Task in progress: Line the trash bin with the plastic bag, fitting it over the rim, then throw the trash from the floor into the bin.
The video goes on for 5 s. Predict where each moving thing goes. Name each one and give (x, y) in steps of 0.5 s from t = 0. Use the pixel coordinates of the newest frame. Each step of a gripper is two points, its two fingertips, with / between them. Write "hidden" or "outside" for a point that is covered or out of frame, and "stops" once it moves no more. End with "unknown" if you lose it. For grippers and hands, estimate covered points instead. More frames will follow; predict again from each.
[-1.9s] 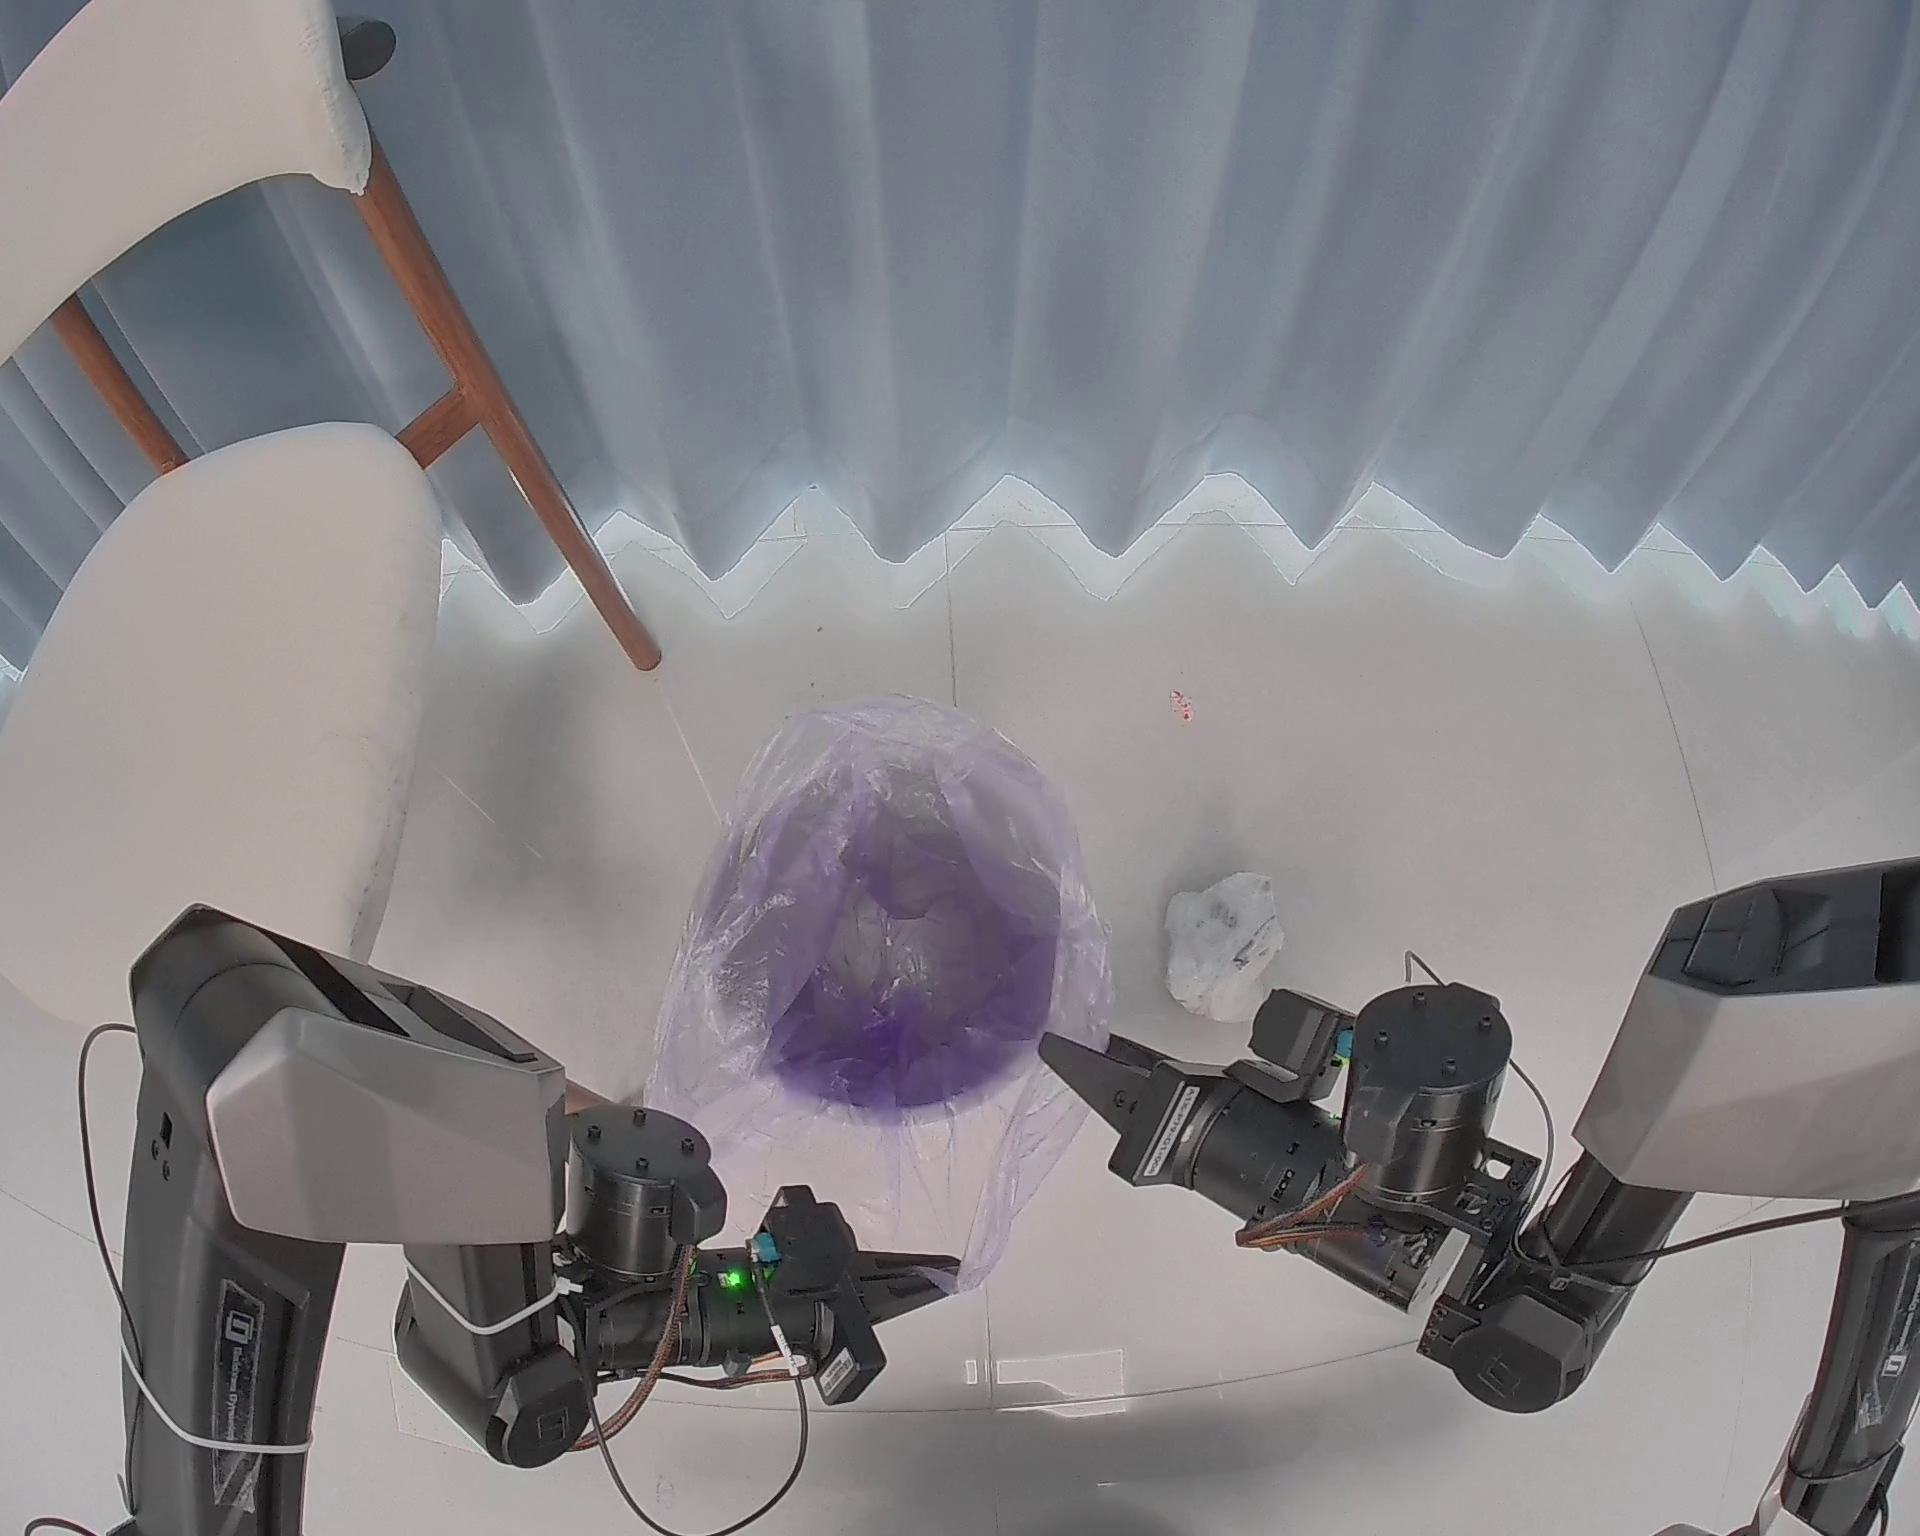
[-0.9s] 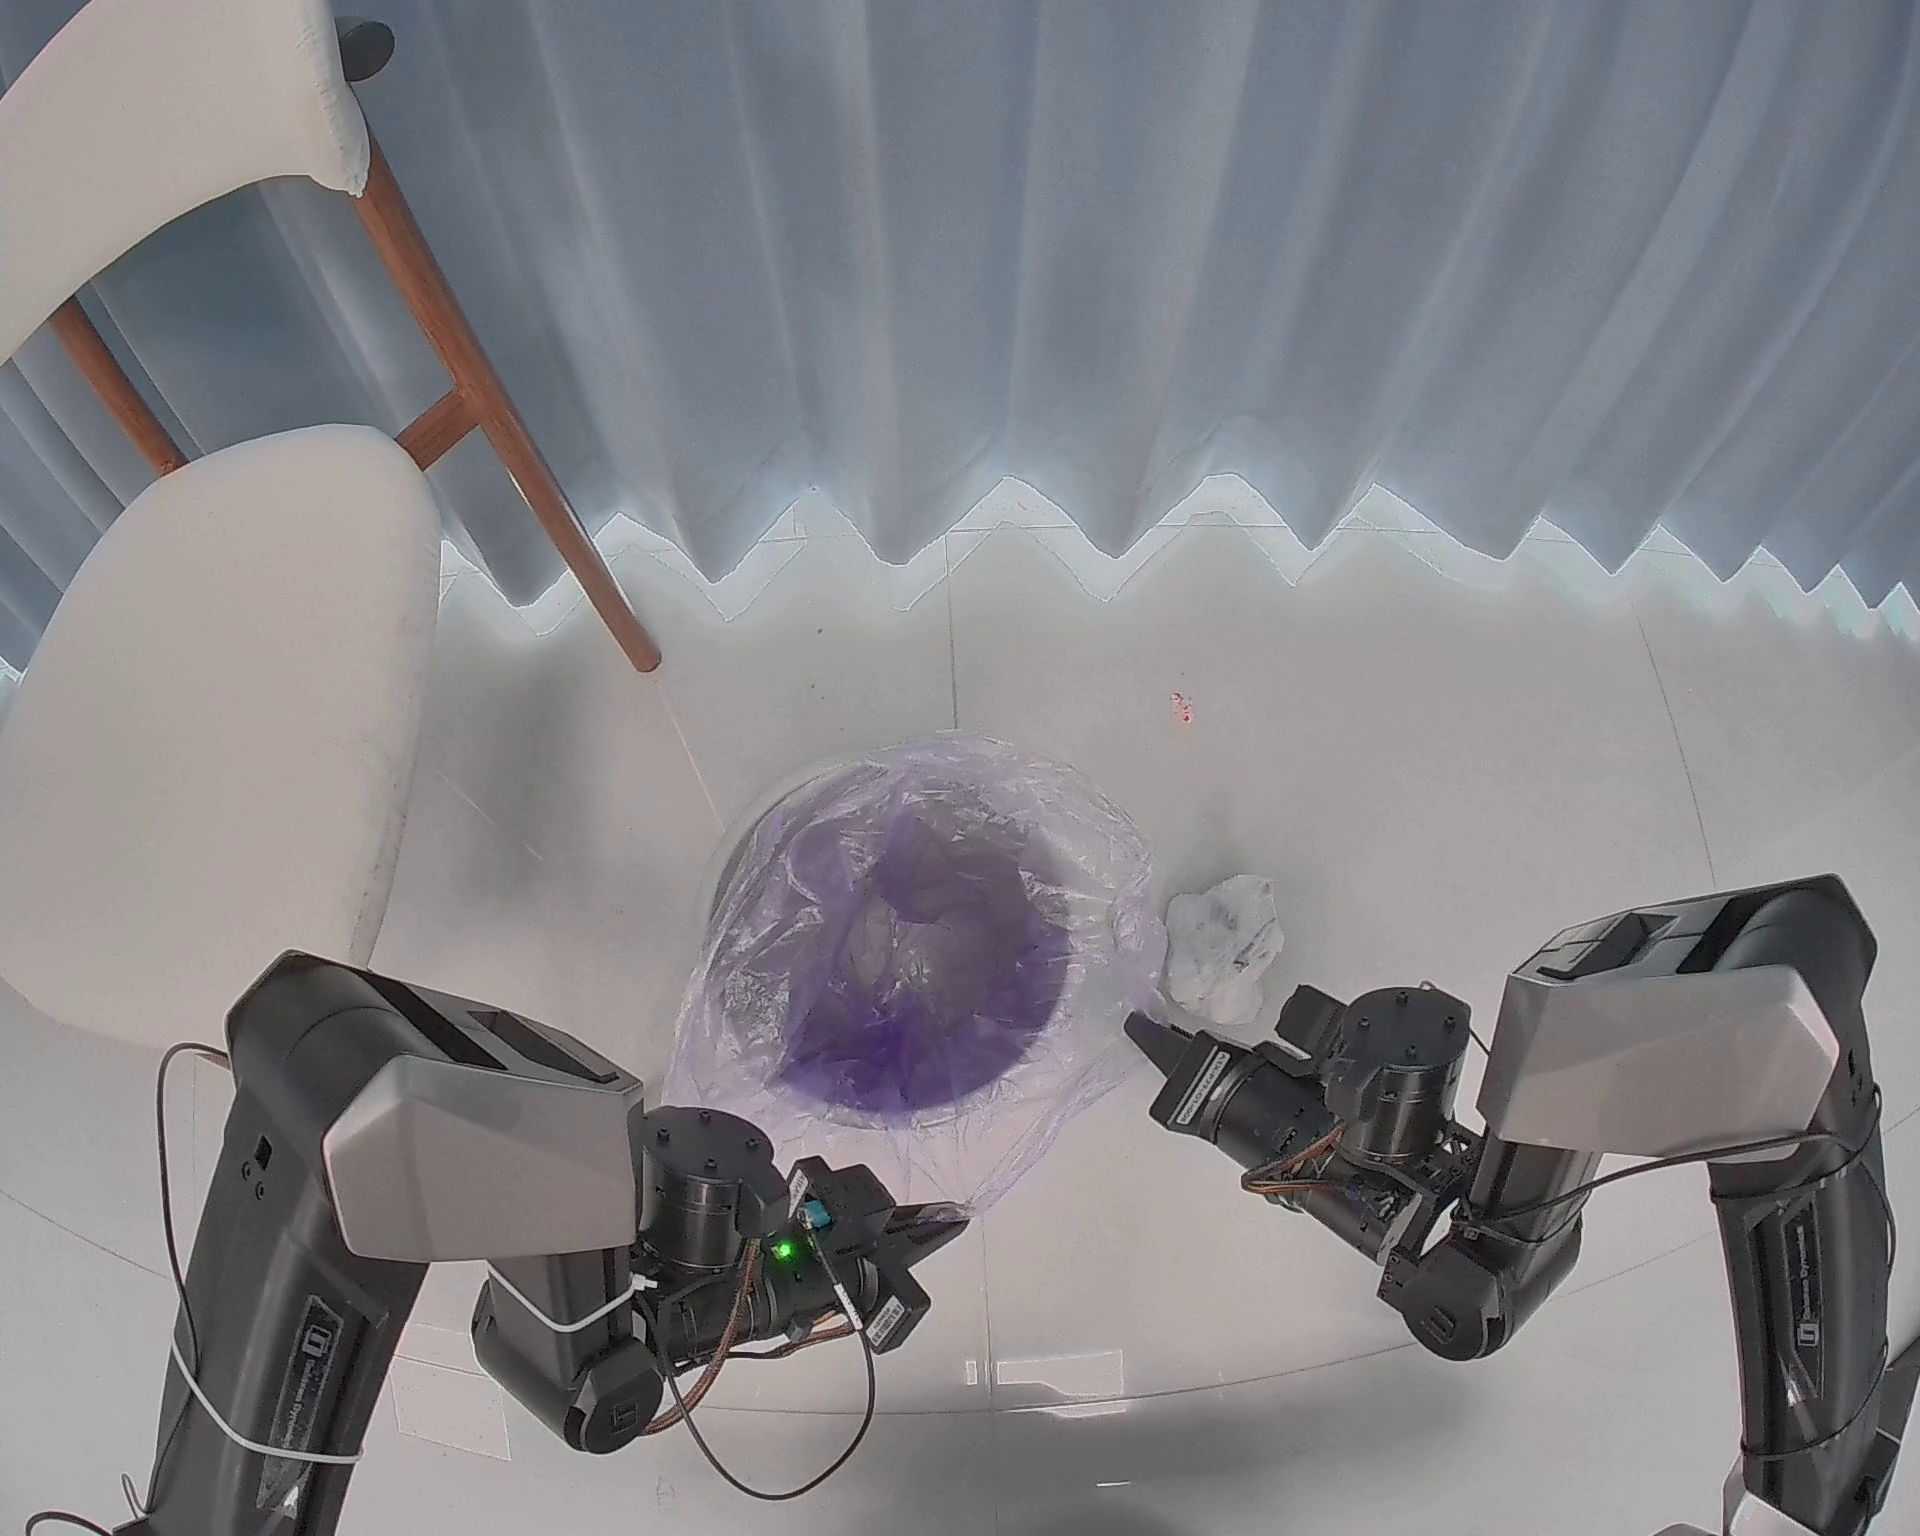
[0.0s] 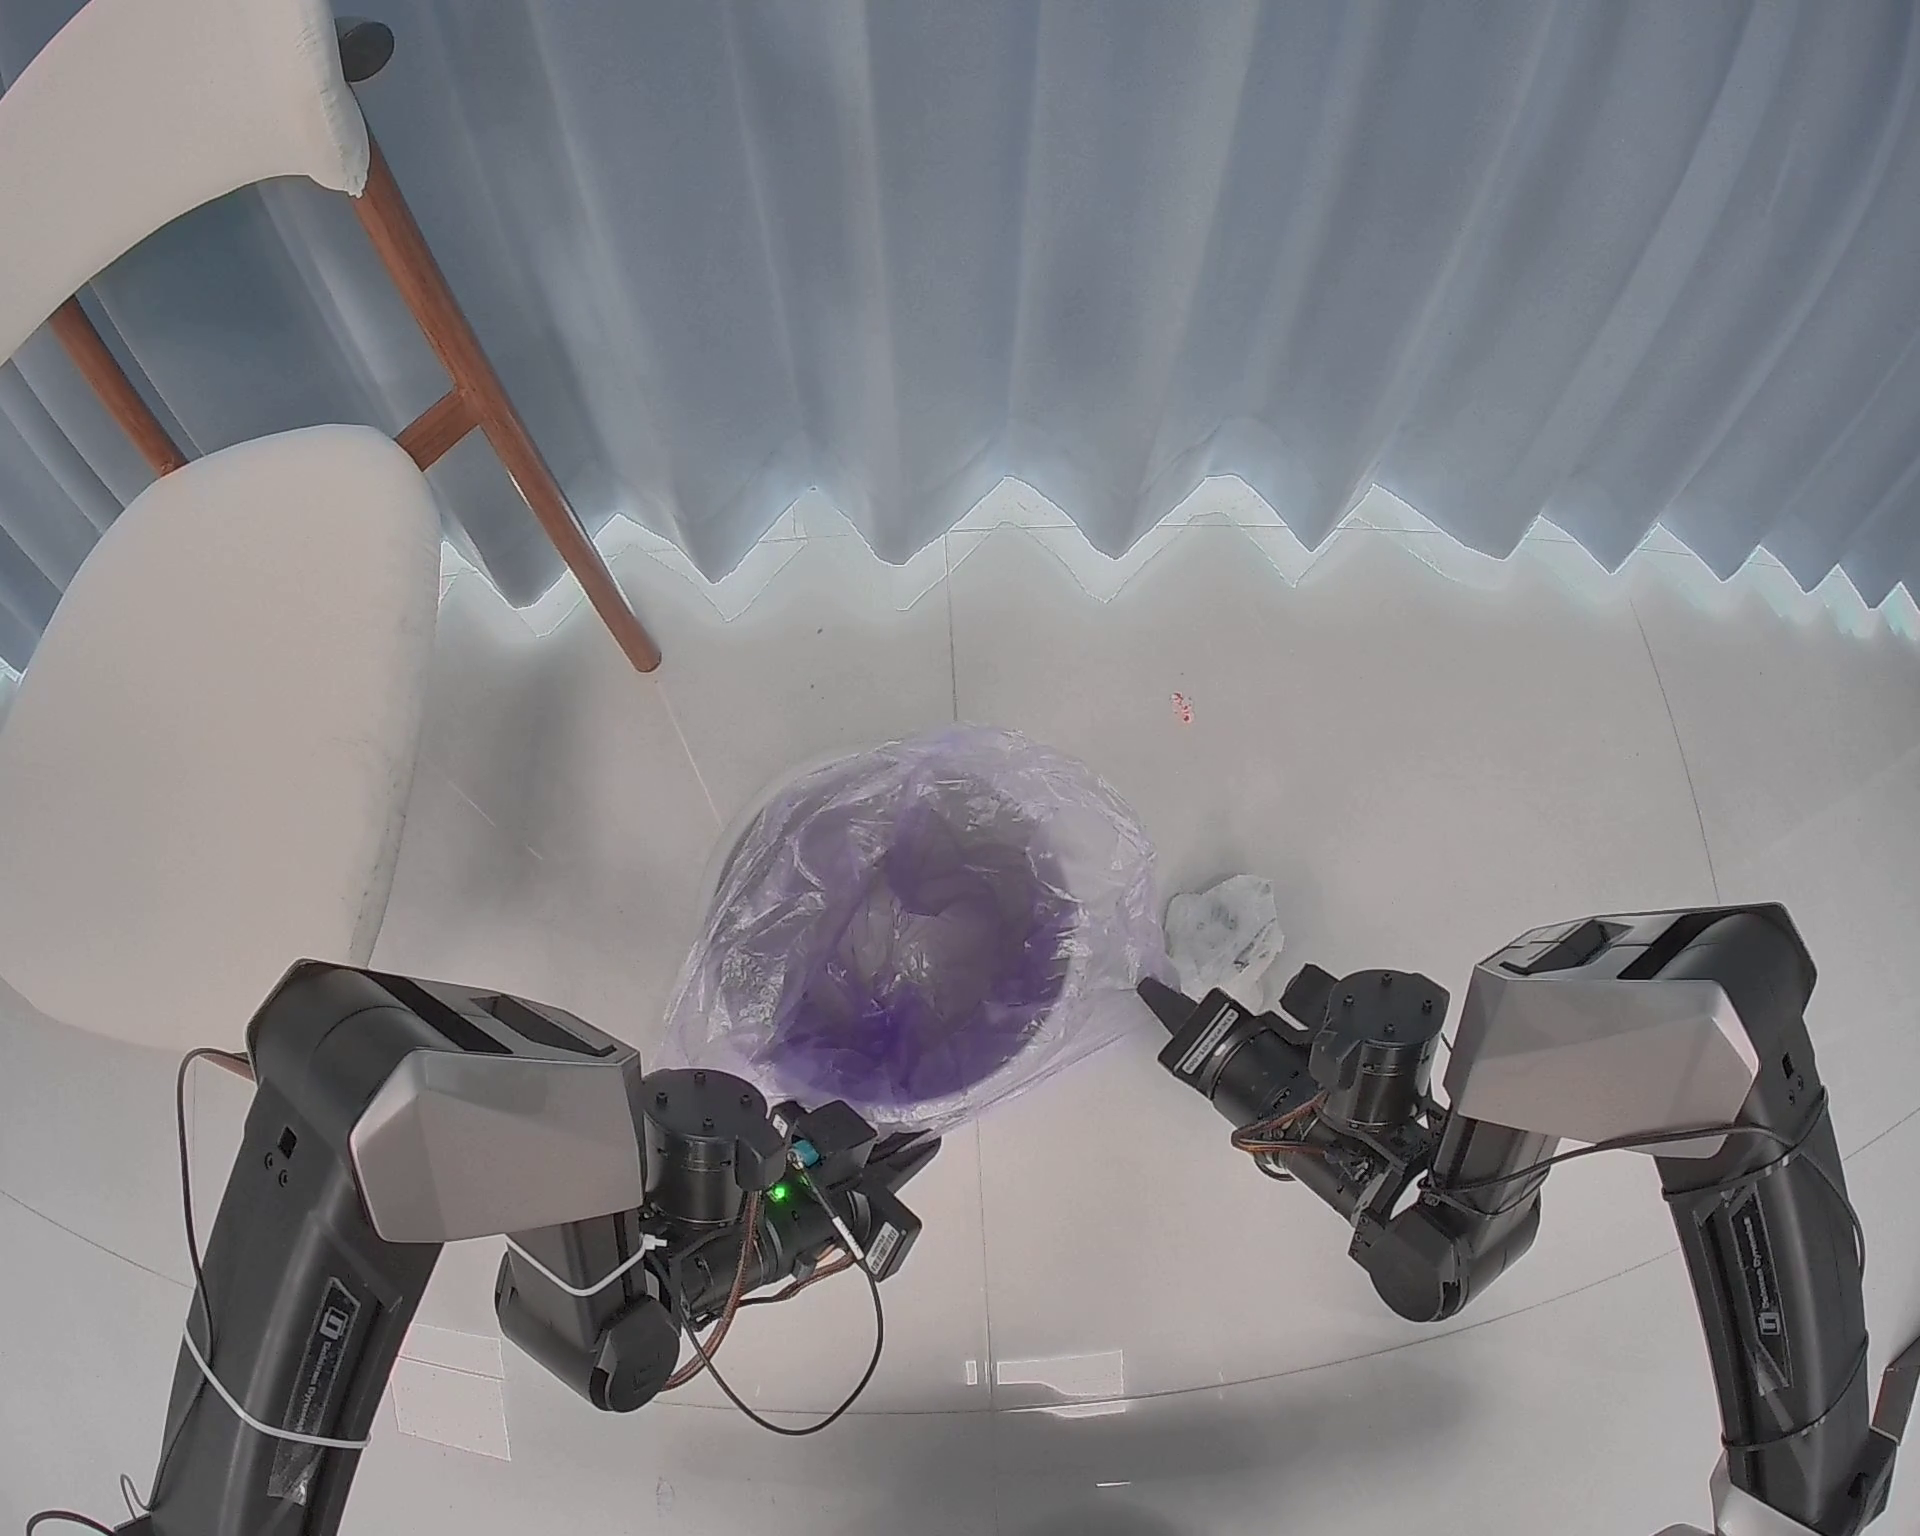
purple plastic bag: (912, 933) (912, 951) (909, 951) (909, 959) (909, 964) (902, 964) (886, 958) (870, 952) (863, 957) stops
robot's left gripper: (923, 1140)/(928, 1145) (925, 1174)/(932, 1179) (866, 1167)/(973, 1268) (810, 1147)/(932, 1266) (692, 984)/(848, 1066) (656, 886)/(815, 933) (708, 911)/(730, 917) (639, 843)/(646, 844) (624, 820)/(631, 821) (630, 841)/(637, 841) (624, 867)/(630, 868)
robot's right gripper: (1148, 993)/(1152, 996) (1143, 998)/(1160, 1010) (1112, 988)/(1188, 1041) (1114, 1017)/(1191, 1068) (1109, 1030)/(1184, 1085) (1105, 1032)/(1179, 1085) (1102, 1038)/(1177, 1090) stops

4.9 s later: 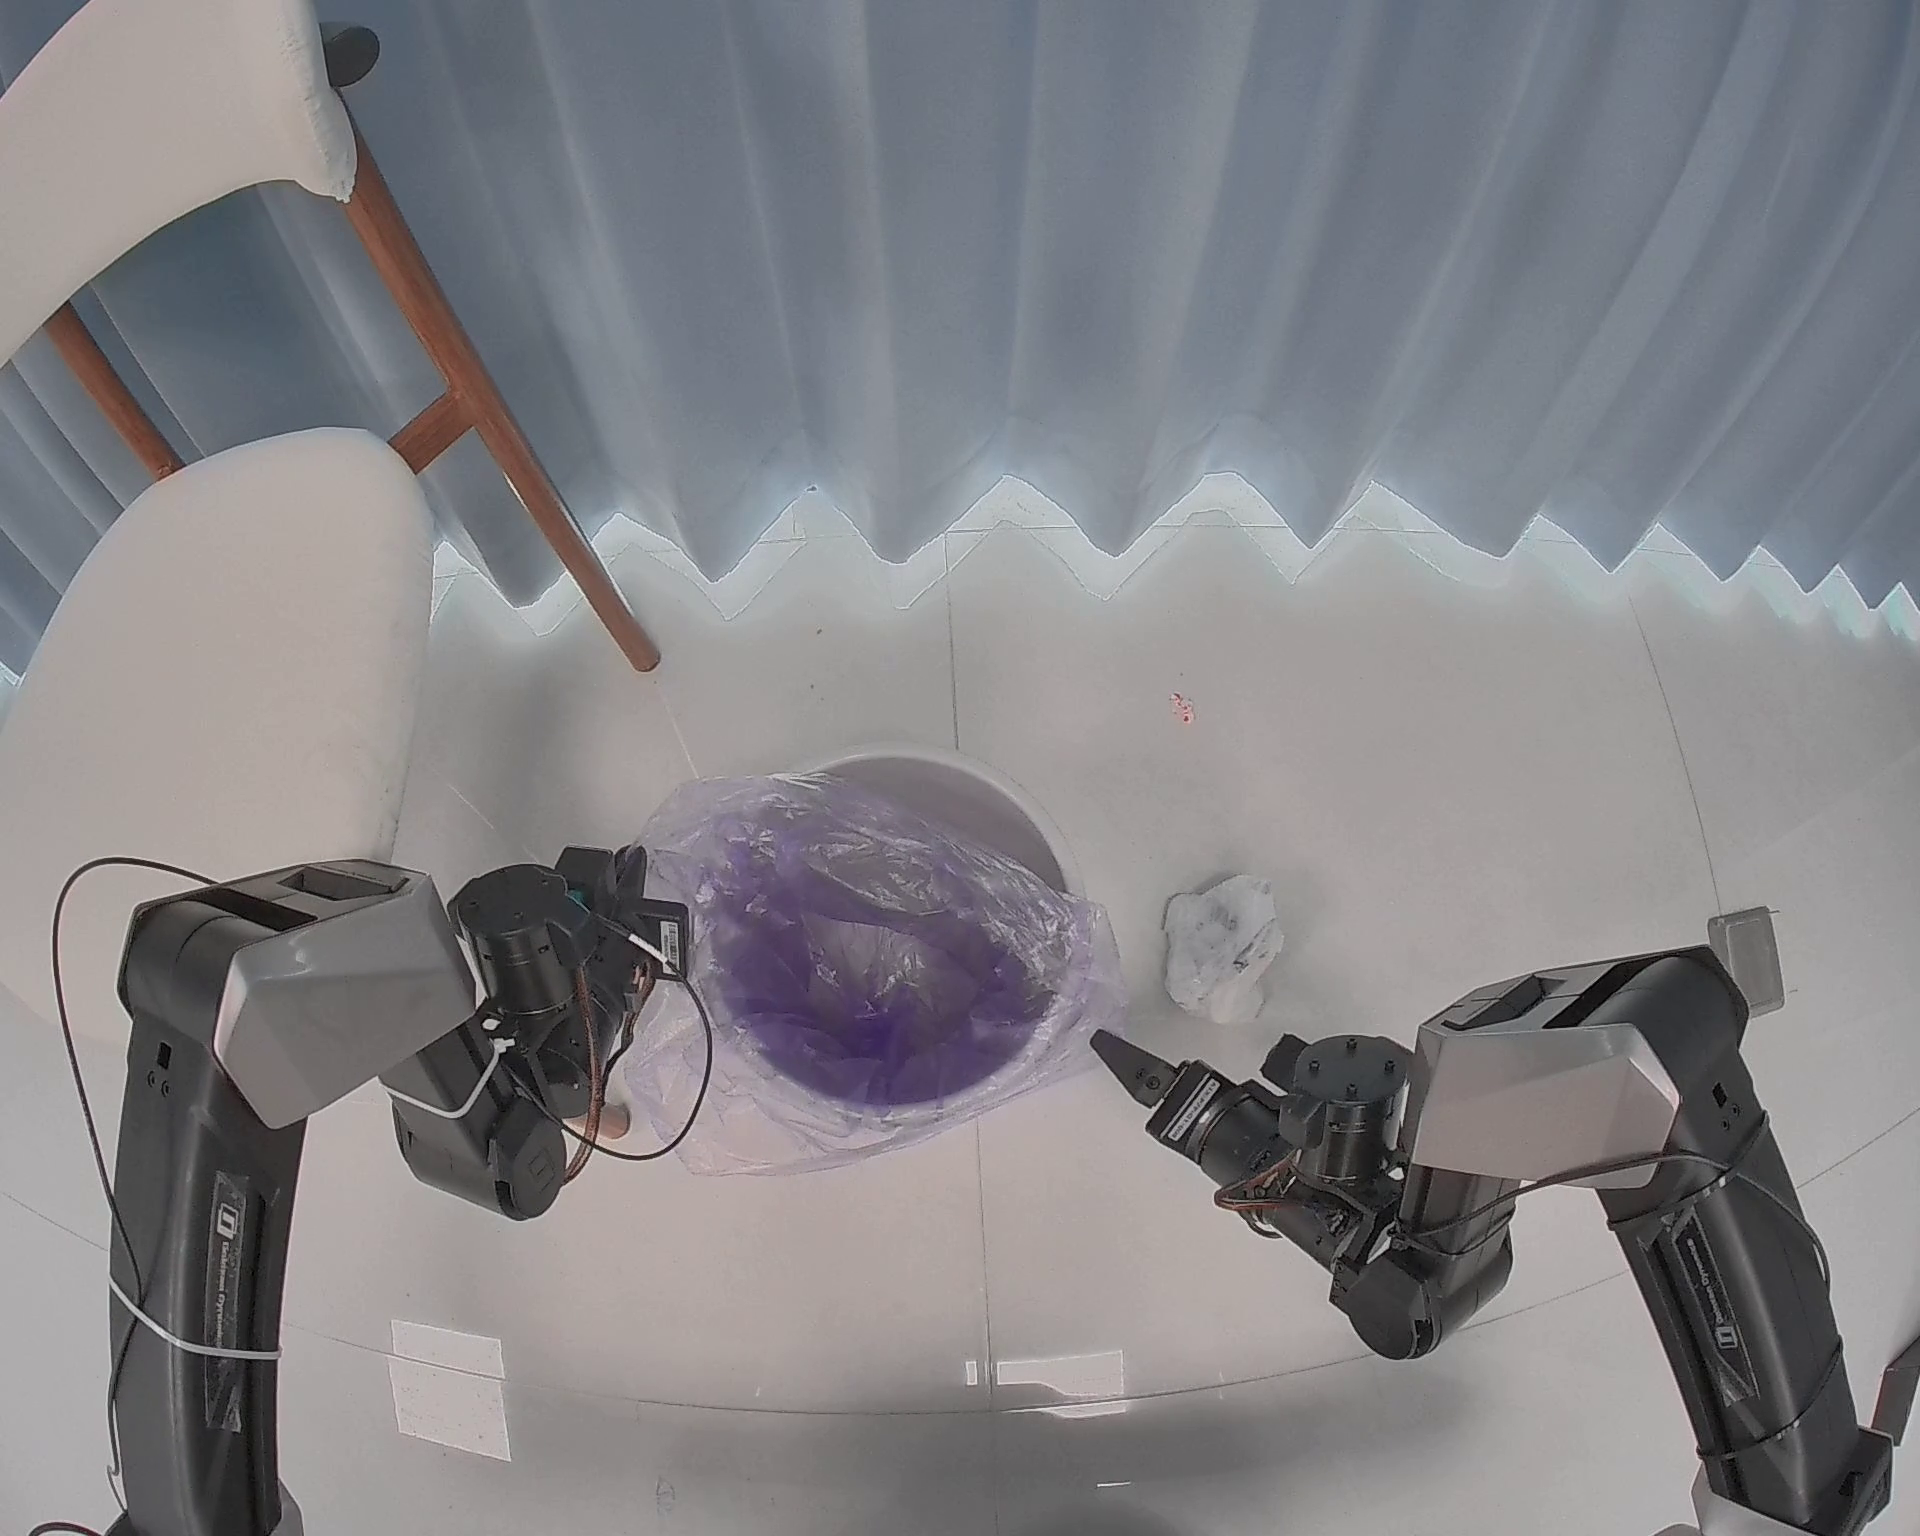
purple plastic bag: (855, 969) (857, 969) (859, 969) (861, 968) (859, 963) (857, 961) (854, 971) (852, 1008) (848, 1068) (846, 1103) (845, 1100)
crumpled white paper: (1224, 945) (1224, 945) (1224, 945) (1224, 945) (1224, 945) (1224, 945) hidden hidden hidden (1227, 1056) (1227, 1056)
robot's left gripper: (623, 860)/(629, 860) (571, 868)/(685, 882) (535, 844)/(674, 865) (551, 830)/(721, 867) (514, 729)/(697, 745) (594, 563)/(756, 520) (574, 643)/(745, 674) (505, 782)/(658, 867) (508, 728)/(667, 802) (517, 730)/(677, 803) (527, 747)/(688, 822)
robot's right gripper: (1097, 1047)/(1175, 1094) (1096, 1050)/(1175, 1095) (1096, 1049)/(1175, 1094) (1097, 1050)/(1176, 1095) (1091, 1049)/(1186, 1077) (1056, 988)/(1184, 963) (998, 859)/(1134, 817) (975, 955)/(1110, 899) (943, 1016)/(1081, 953) (906, 1090)/(1042, 1021) (915, 1060)/(1037, 1001)

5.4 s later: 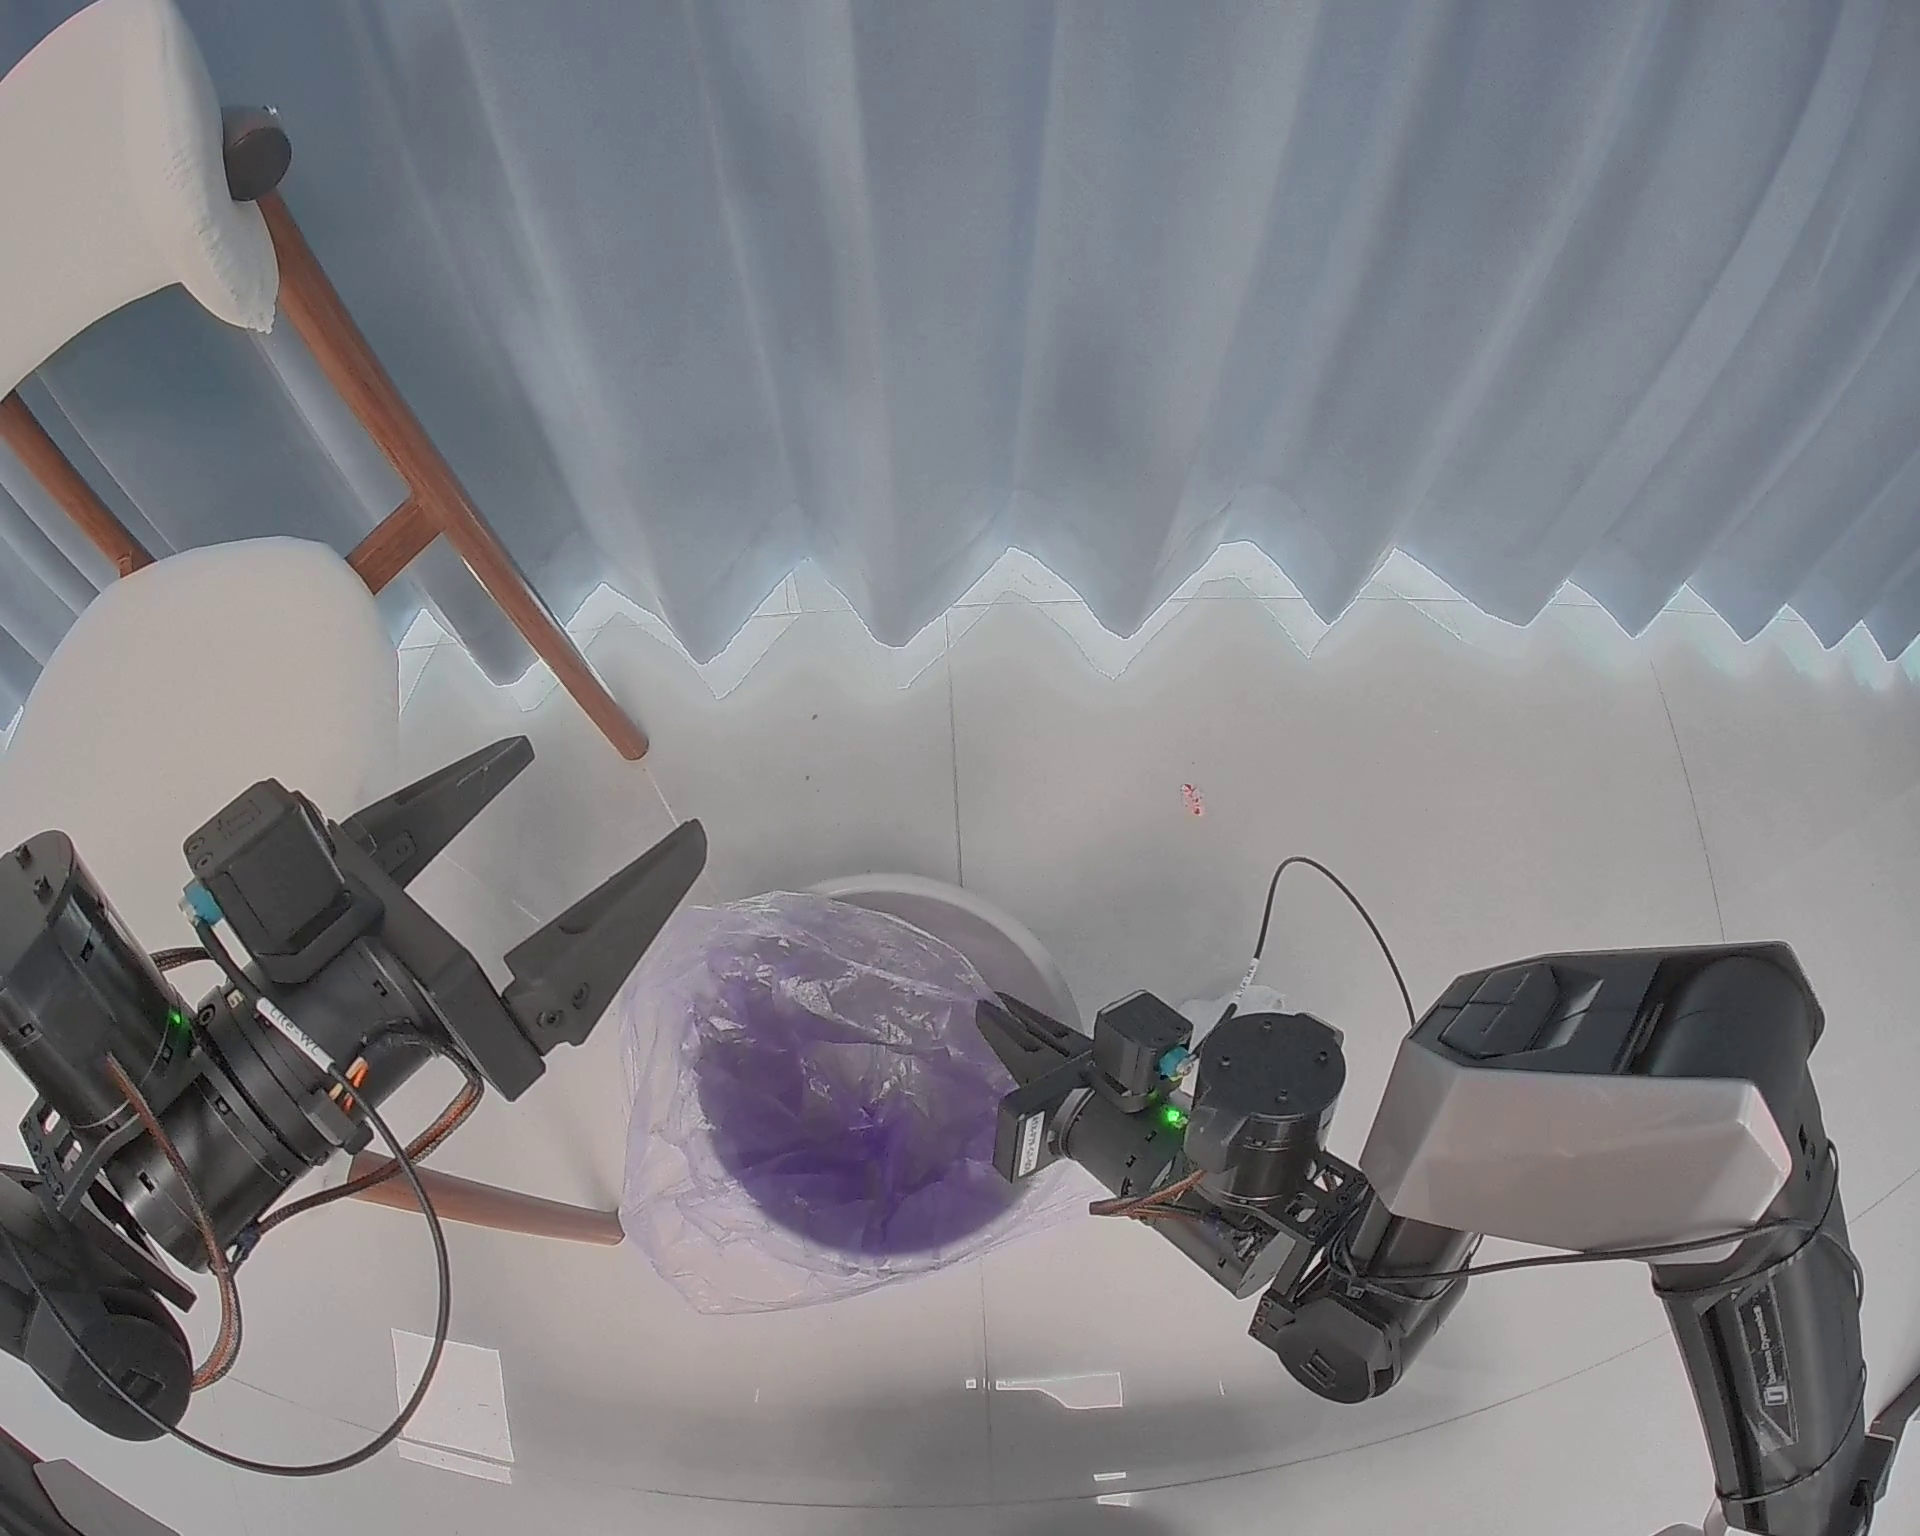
purple plastic bag: (843, 1098) (877, 1055) (898, 1035) (901, 1049) (903, 1058) (903, 1064) (901, 1070) (902, 1066) (905, 1105) (907, 1156) (909, 1206)
crumpled white paper: (1227, 1056) (1227, 1056) (1227, 1056) (1227, 1056) (1227, 1056) hidden hidden hidden hidden hidden (1233, 1152)
robot's left gripper: (527, 754)/(691, 839) (533, 758)/(698, 846) (550, 783)/(716, 879) (567, 805)/(734, 905) (577, 818)/(745, 921) (579, 821)/(747, 925) (579, 823)/(747, 928) (583, 829)/(751, 933) (564, 851)/(725, 946) (560, 915)/(710, 1010) (607, 971)/(758, 1068)
robot's right gripper: (983, 1018)/(991, 1014) (1071, 849)/(1079, 847) (1092, 813)/(1099, 813) (1089, 857)/(1094, 859) (1090, 892)/(1093, 895) (1086, 929)/(1089, 932) (1080, 954)/(1083, 957) (1057, 911)/(1110, 952) (1065, 923)/(1134, 970) (1093, 873)/(1166, 911) (1109, 826)/(1182, 863)

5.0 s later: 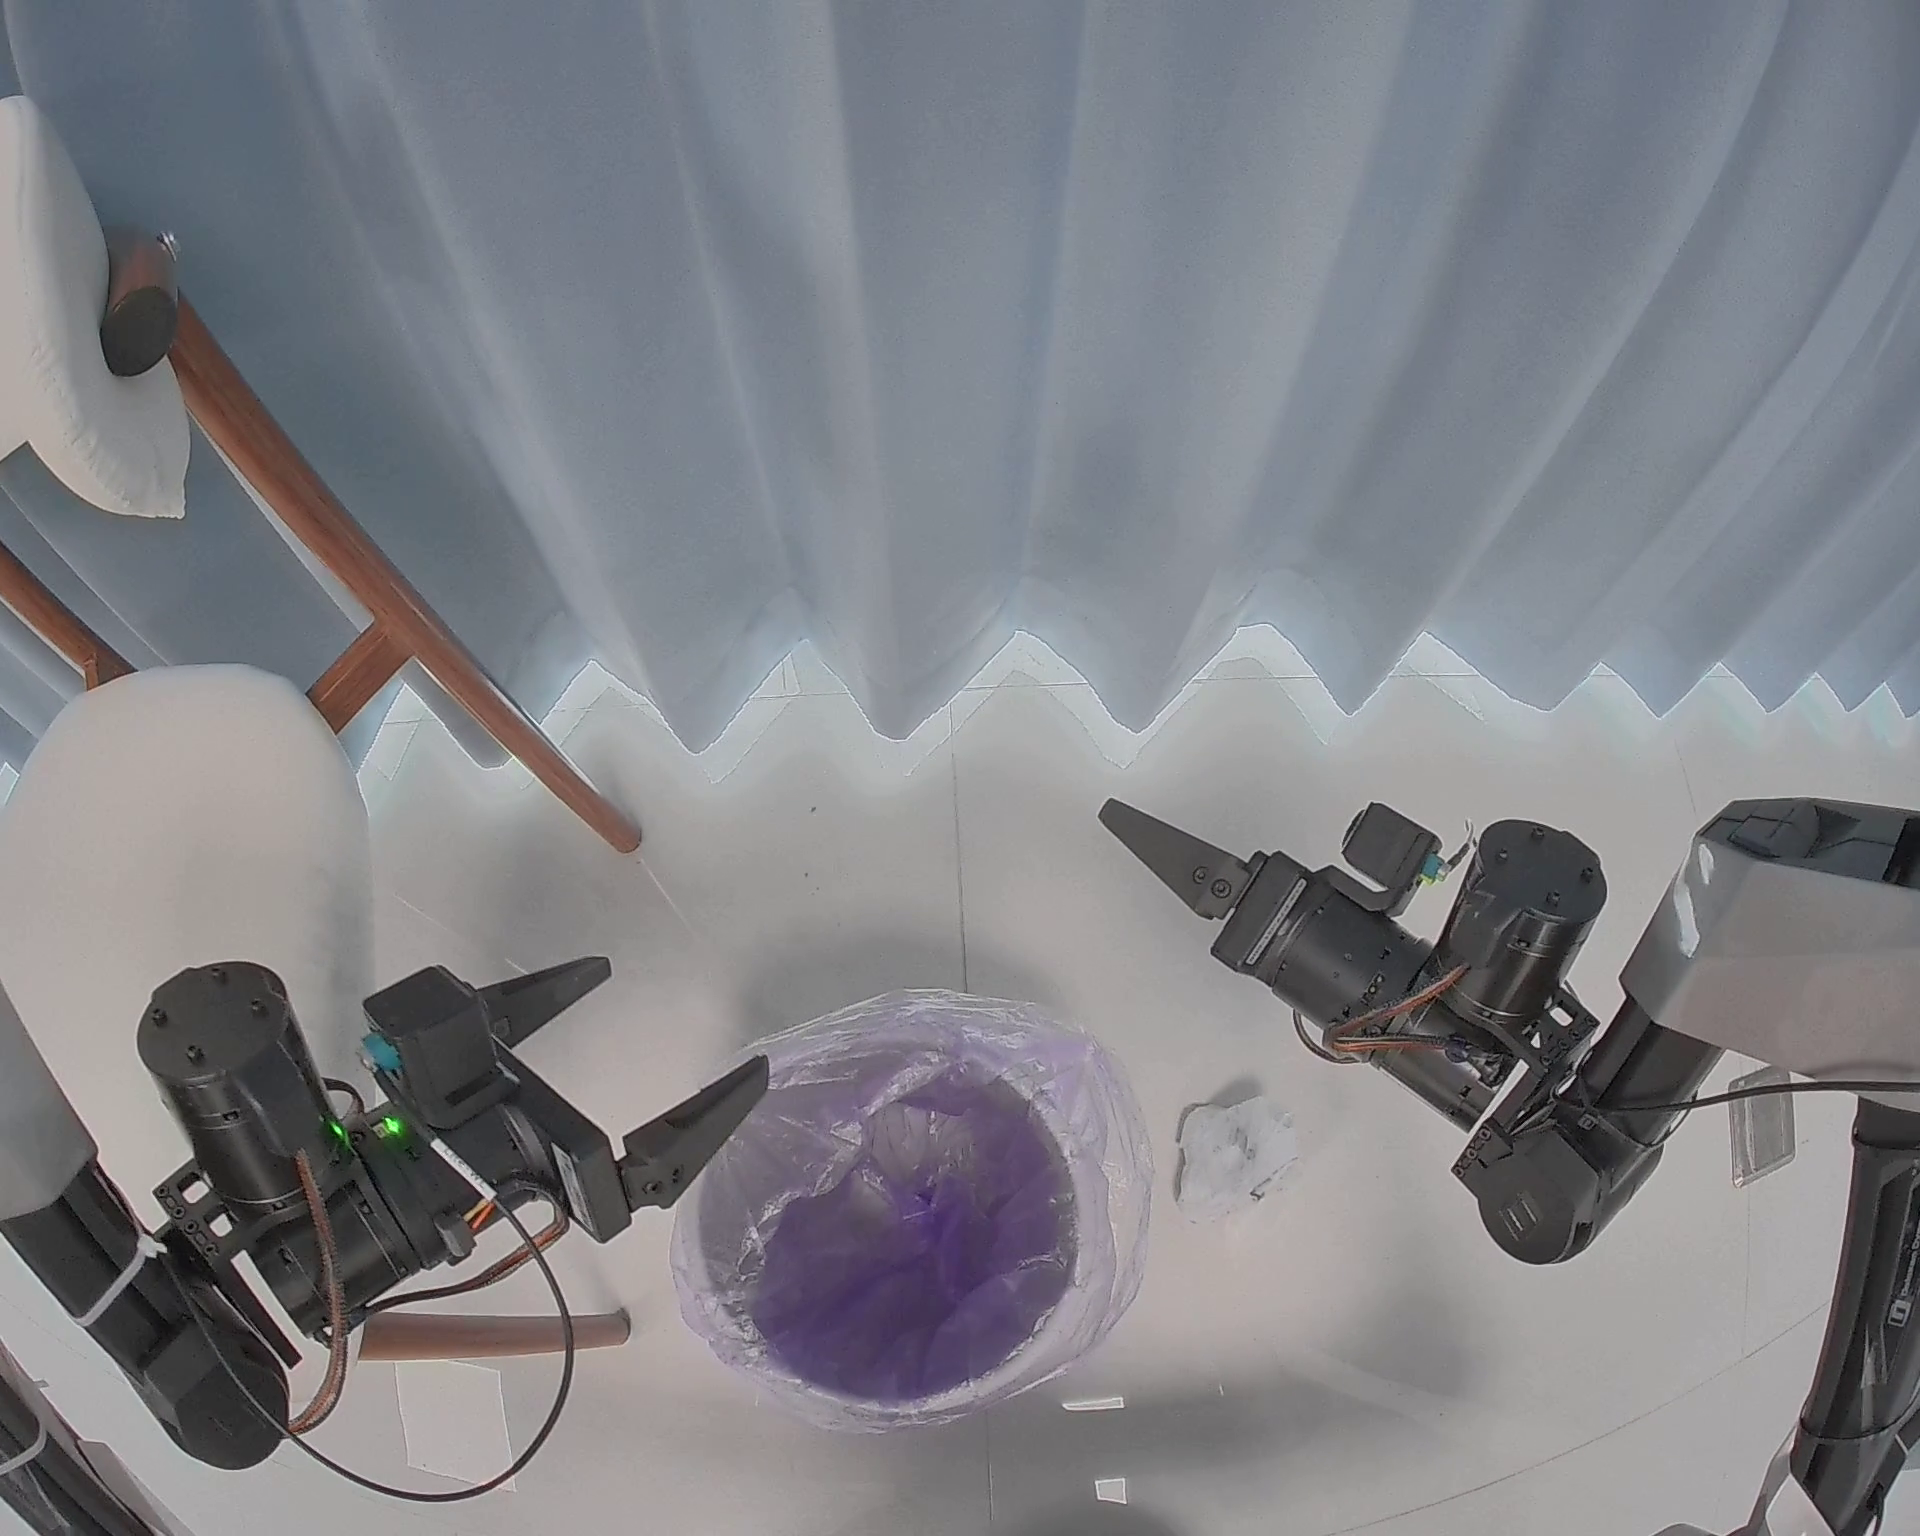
purple plastic bag: (909, 1206) (909, 1206) (909, 1206) (909, 1206) (909, 1206) (905, 1198) (901, 1190) (897, 1182) (899, 1188) (902, 1194) (902, 1161)
robot's left gripper: (607, 971)/(758, 1068) (745, 892)/(887, 1001) (797, 903)/(897, 1030) (783, 919)/(871, 1053) (788, 963)/(869, 1092) (824, 1013)/(837, 1034) (803, 982)/(807, 988) (775, 949)/(779, 954) (783, 979)/(794, 994) (720, 856)/(816, 962) (750, 706)/(895, 777)

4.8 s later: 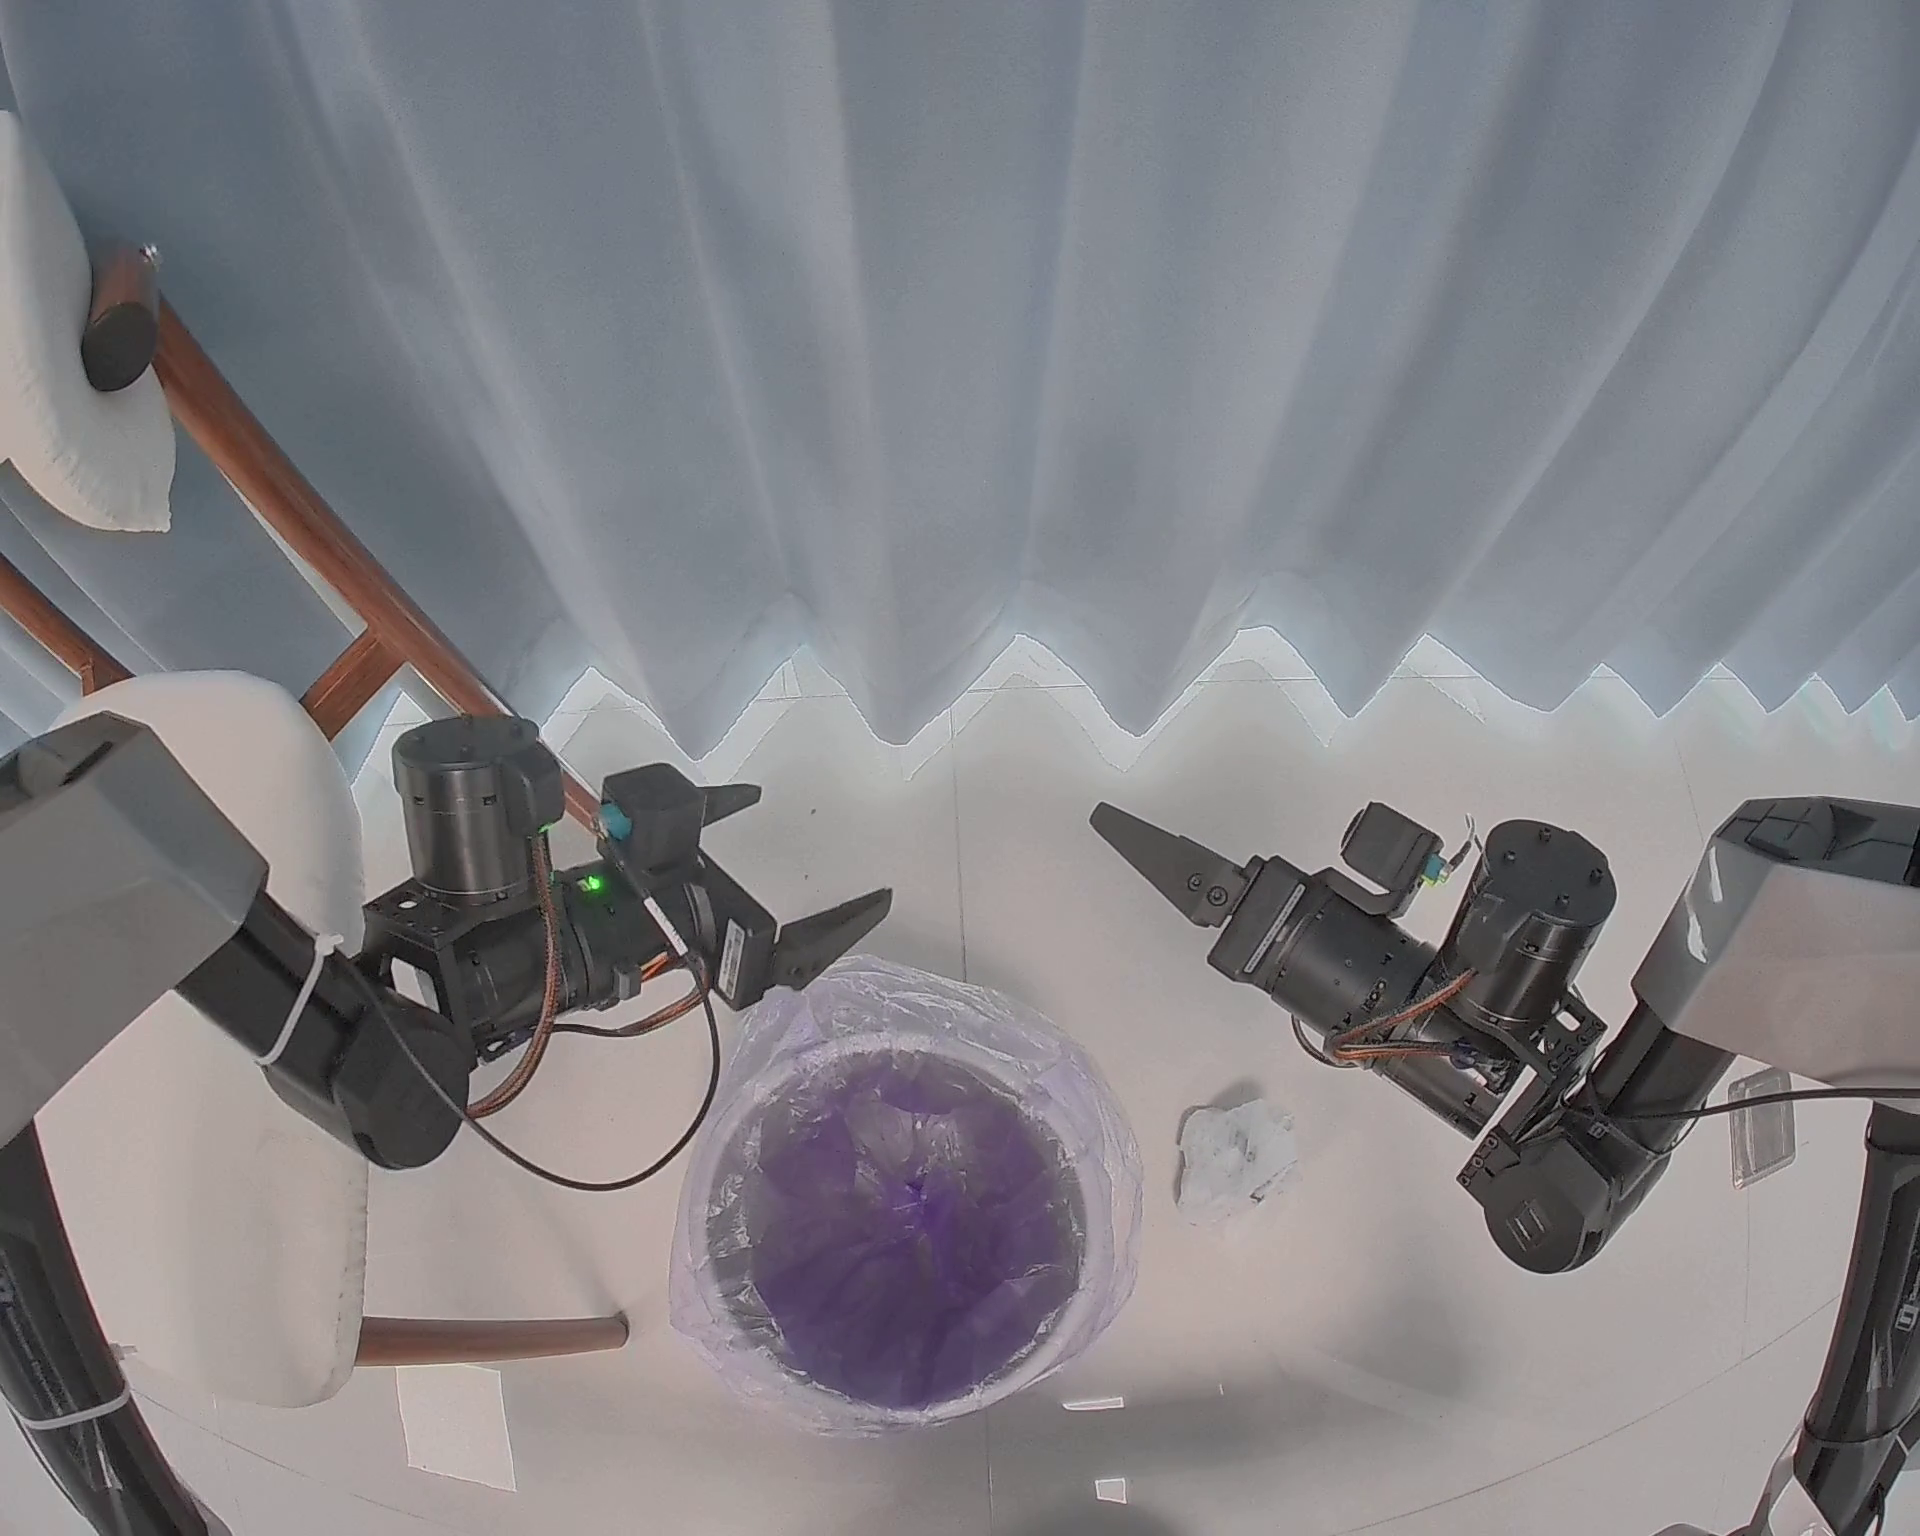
purple plastic bag: (903, 1197) (901, 1107) (896, 988) (889, 895) (851, 858) (751, 863) (670, 909) (657, 1008) (657, 1125) (658, 1093) (659, 1060)
crumpled white paper: (1233, 1152) (1231, 1086) (1226, 992) (1217, 917) (1183, 884) (1096, 887) (1027, 930) (1029, 1020) (1029, 1119) (1029, 1091) (1029, 1064)
robot's left gripper: (757, 795)/(880, 895) (630, 704)/(769, 767) (402, 659)/(485, 727) (345, 573)/(406, 610) (361, 582)/(390, 585) (315, 539)/(333, 521) (200, 587)/(209, 575) (174, 568)/(172, 553) (163, 516)/(153, 481) (172, 488)/(147, 437) (184, 515)/(156, 476)
robot's right gripper: (1099, 831)/(1175, 863) (1092, 851)/(1170, 881) (1090, 888)/(1180, 916) (1101, 790)/(1202, 845) (1151, 877)/(1267, 864) (1144, 997)/(1258, 992) (1094, 1036)/(1213, 1030) (1055, 1062)/(1173, 1054) (1004, 1080)/(1124, 1074) (970, 1095)/(1090, 1093) (960, 1075)/(1080, 1078)

